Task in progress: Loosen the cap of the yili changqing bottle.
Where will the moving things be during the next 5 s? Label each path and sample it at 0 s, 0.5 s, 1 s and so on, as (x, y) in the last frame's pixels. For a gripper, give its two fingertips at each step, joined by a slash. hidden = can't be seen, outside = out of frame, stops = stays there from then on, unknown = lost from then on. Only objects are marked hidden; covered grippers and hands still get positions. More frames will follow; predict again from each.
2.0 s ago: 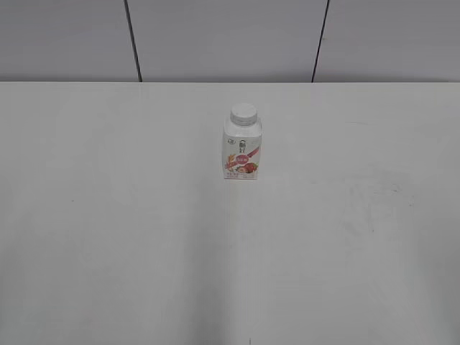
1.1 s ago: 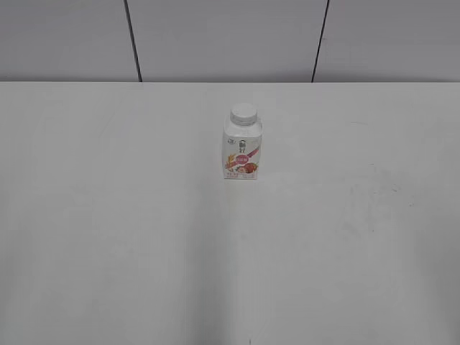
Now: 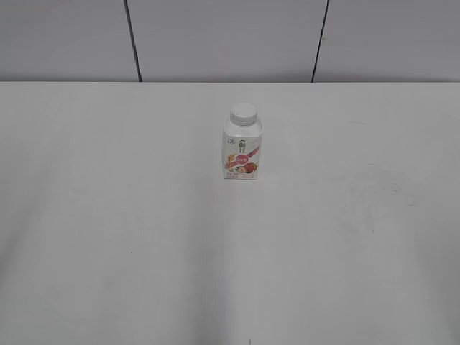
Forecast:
white yogurt bottle: (241, 147) (241, 147) (241, 147) (241, 147) (241, 147) (241, 147) (241, 147) (242, 147) (242, 147) (238, 163) (232, 187)
white bottle cap: (244, 113) (244, 113) (244, 113) (244, 113) (244, 113) (244, 113) (244, 113) (244, 113) (244, 113) (240, 128) (234, 150)
robot's left gripper: outside outside (10, 89)/(52, 102) (99, 126)/(129, 143) (156, 137)/(170, 162) (192, 126)/(198, 149) (226, 132)/(230, 155) (247, 136)/(251, 159) (252, 142)/(255, 161) (251, 147)/(254, 162) (241, 160)/(245, 180)

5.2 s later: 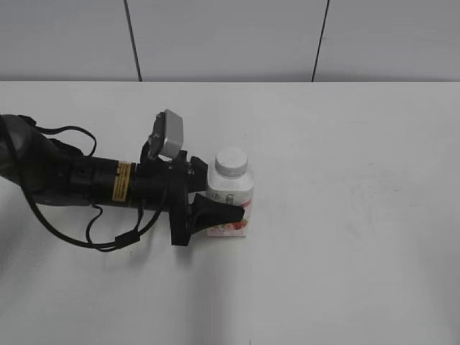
white yogurt bottle: (229, 198) (229, 205) (229, 210) stops
white bottle cap: (231, 160) (230, 168) (229, 174) stops
robot's left gripper: (240, 189)/(244, 210) (240, 200)/(242, 222) (241, 203)/(243, 225) stops
robot's right gripper: outside outside outside outside outside outside outside (319, 123)/(361, 139) (237, 143)/(279, 151) (214, 160)/(254, 167) (212, 174)/(252, 179)

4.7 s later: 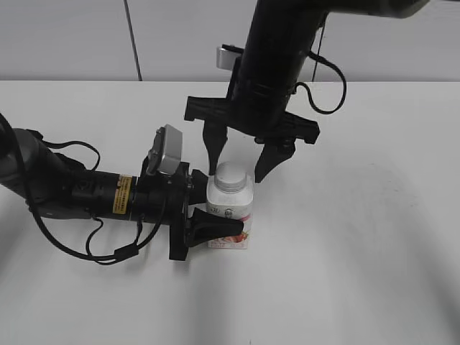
robot's right gripper: (212, 171)/(252, 177) (212, 174)/(251, 179) (208, 182)/(247, 186) (213, 183)/(245, 186) (216, 189)/(242, 181) (224, 195)/(235, 176) (232, 197)/(226, 174) (234, 197)/(222, 175) (233, 197)/(221, 175) (221, 201)/(210, 173) (219, 178)/(216, 148)

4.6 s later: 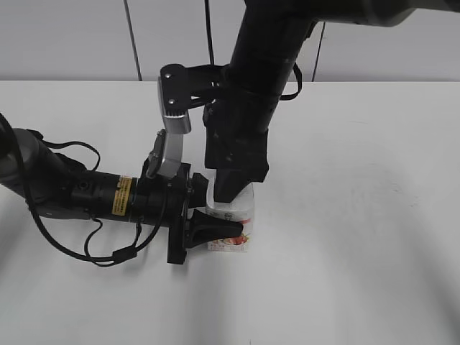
robot's right gripper: (222, 198)/(212, 169) (218, 166)/(221, 138) (211, 146)/(247, 138) (216, 166)/(254, 164) (209, 179)/(247, 177) (212, 179)/(244, 178) (214, 180)/(242, 176) (221, 187)/(234, 170) (226, 189)/(229, 168) stops

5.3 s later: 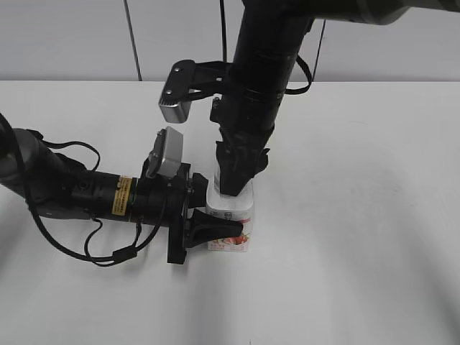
white bottle cap: (231, 176) (231, 176) (231, 176) (231, 176) (231, 176) (231, 176) (231, 176) (233, 176) (233, 176) (234, 173) (239, 160)
robot's right gripper: (229, 191)/(228, 167) (228, 193)/(229, 164) (213, 157)/(227, 131) (203, 140)/(241, 132) (216, 169)/(258, 166) (207, 178)/(249, 175) (207, 186)/(247, 183) (213, 185)/(243, 183) (222, 193)/(238, 176) (232, 196)/(230, 173) (232, 188)/(230, 165)

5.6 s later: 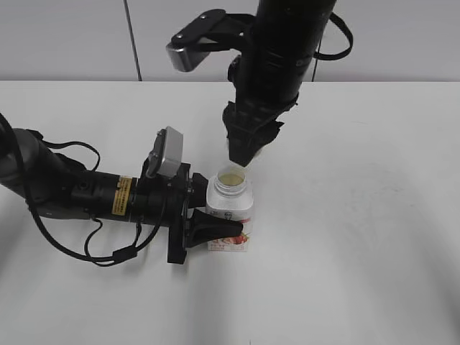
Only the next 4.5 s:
white bottle cap: (244, 147) (315, 133) (373, 163) (389, 183) (394, 193) (395, 199) stops
robot's left gripper: (241, 208)/(243, 229) (241, 208)/(243, 229) (241, 208)/(243, 229) (241, 209)/(243, 229) (241, 208)/(243, 229) (241, 208)/(243, 229) (241, 208)/(243, 229) (241, 207)/(243, 229) (242, 198)/(244, 230) (242, 168)/(243, 205)
robot's right gripper: (240, 160)/(250, 139) (300, 125)/(322, 117) (356, 170)/(380, 171) (384, 191)/(408, 193) (383, 192)/(408, 194) (380, 205)/(407, 207) (383, 189)/(412, 192) (399, 148)/(429, 151) (402, 142)/(433, 145) (404, 144)/(435, 147)

